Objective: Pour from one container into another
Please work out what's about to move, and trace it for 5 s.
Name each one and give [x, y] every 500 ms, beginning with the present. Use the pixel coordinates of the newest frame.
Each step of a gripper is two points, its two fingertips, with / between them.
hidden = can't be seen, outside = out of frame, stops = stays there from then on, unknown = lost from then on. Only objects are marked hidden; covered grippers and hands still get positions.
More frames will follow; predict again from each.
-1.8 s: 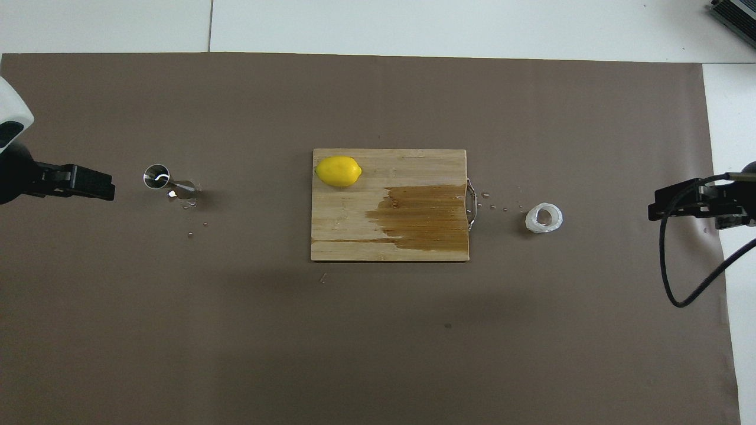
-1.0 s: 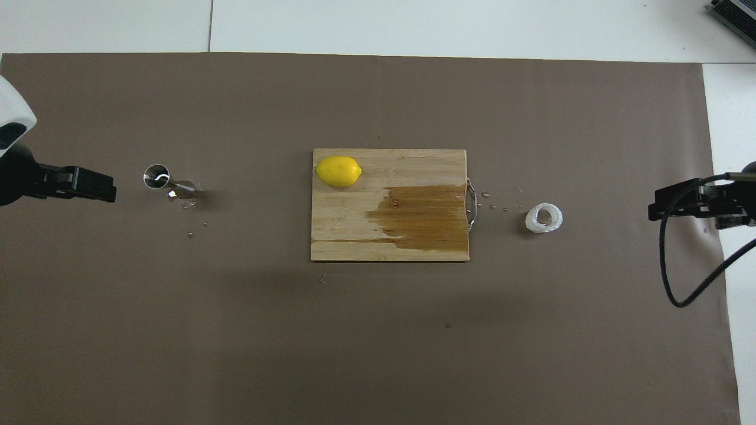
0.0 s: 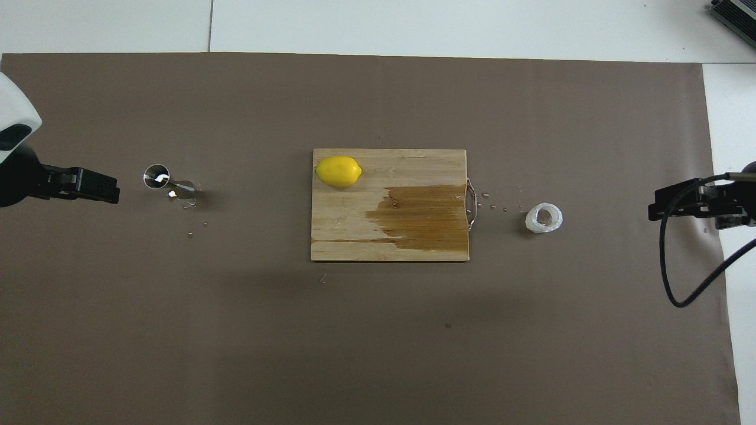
robot's left gripper: [111, 195]/[46, 193] [134, 205]/[81, 221] [165, 198]/[131, 234] [171, 192]/[148, 237] [157, 162]/[145, 210] [153, 153]/[145, 201] [157, 162]/[150, 207] [165, 162]/[158, 206] [160, 160]/[154, 204] [162, 160]/[157, 204] [164, 163]/[160, 200]

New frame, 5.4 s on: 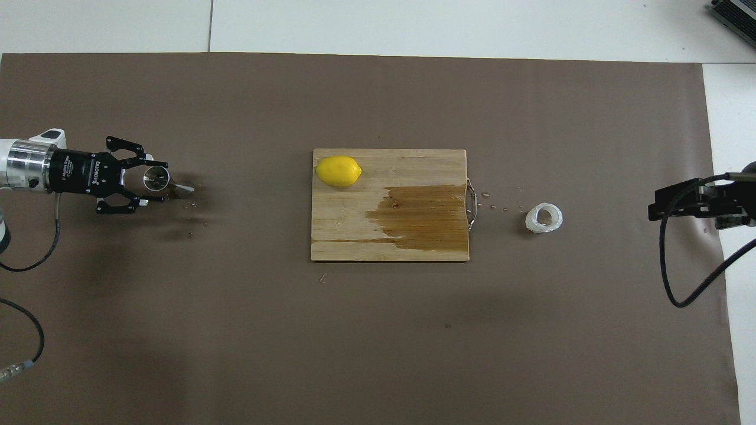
steel jigger: [168, 183] [169, 184] [173, 184] [203, 170] [262, 158] [329, 162] [390, 189] [410, 196] [422, 191] stops
robot's left gripper: [165, 166]/[161, 198] [167, 168]/[164, 193] [171, 167]/[168, 191] [201, 155]/[197, 180] [261, 139]/[256, 165] [333, 141]/[333, 168] [393, 172]/[402, 197] [411, 185]/[424, 208] [423, 174]/[435, 196] stops
robot's right gripper: [713, 221]/[651, 213] [713, 221]/[651, 213] [713, 221]/[651, 213] [713, 221]/[651, 213] [713, 221]/[651, 213] [713, 221]/[651, 213] [713, 221]/[651, 213] [713, 221]/[651, 213] [713, 221]/[651, 213] [713, 221]/[652, 213] [727, 222]/[670, 231]

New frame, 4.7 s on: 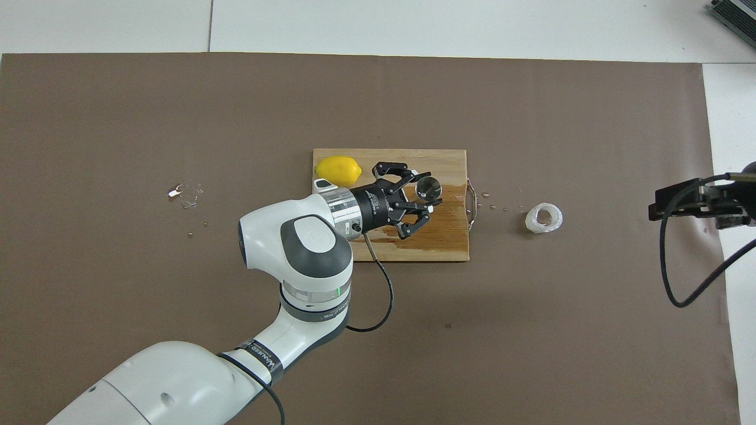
small translucent white cup: [543, 218] [543, 218] [543, 218] [543, 218] [543, 218] [543, 218] [543, 219] [540, 223] [529, 204] [492, 200] [459, 196]
robot's left gripper: [427, 173]/[437, 196] [426, 177]/[436, 200] [424, 173]/[435, 206] [426, 169]/[440, 213] [439, 159]/[447, 210] [407, 146]/[406, 199] [386, 155]/[369, 203] [355, 175]/[320, 210] [328, 189]/[283, 210] [269, 197]/[217, 197] [162, 199]/[102, 195]
robot's right gripper: [714, 221]/[652, 213] [737, 214]/[689, 239] [697, 209]/[677, 256] [616, 209]/[613, 253] [574, 200]/[571, 241] [543, 206]/[542, 246] [534, 205]/[532, 244] [525, 213]/[525, 235] [514, 193]/[511, 216] [477, 189]/[470, 211] [462, 192]/[452, 215]

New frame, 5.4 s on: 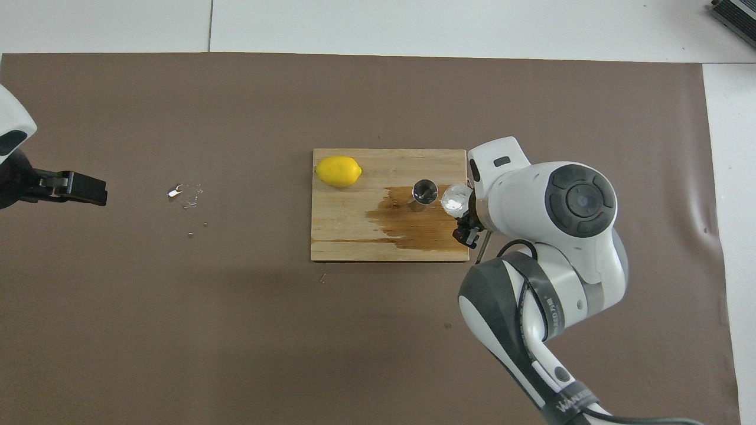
robot's left gripper: [100, 197]/[35, 195] [93, 195]/[26, 193] [95, 198]/[28, 195] [89, 198]/[22, 196] [87, 197]/[20, 197] [87, 197]/[21, 197] [89, 197]/[23, 197] [84, 197]/[18, 197] stops
robot's right gripper: [468, 194]/[457, 217] [484, 188]/[470, 212] [474, 181]/[461, 205] [471, 176]/[459, 200] [462, 179]/[451, 203] [461, 179]/[450, 203] [461, 179]/[450, 203] [458, 179]/[448, 204] [458, 179]/[448, 203] [456, 176]/[446, 200] [449, 175]/[440, 200]

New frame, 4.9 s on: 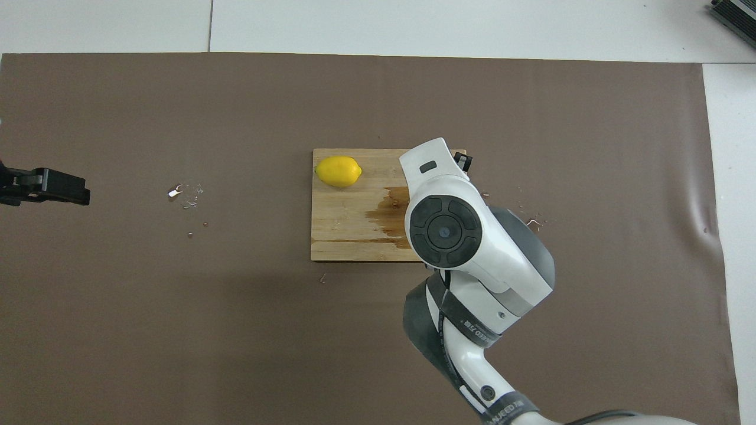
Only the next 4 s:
small translucent white cup: hidden [450, 182] [523, 173] [545, 207] [552, 217] stops
robot's right gripper: [450, 176]/[440, 201] [466, 168]/[458, 194] [520, 165]/[517, 190] [536, 197]/[532, 220] [540, 206]/[537, 228] [545, 195]/[540, 235] [560, 194]/[552, 237] [600, 219]/[575, 255] [602, 245]/[555, 252]

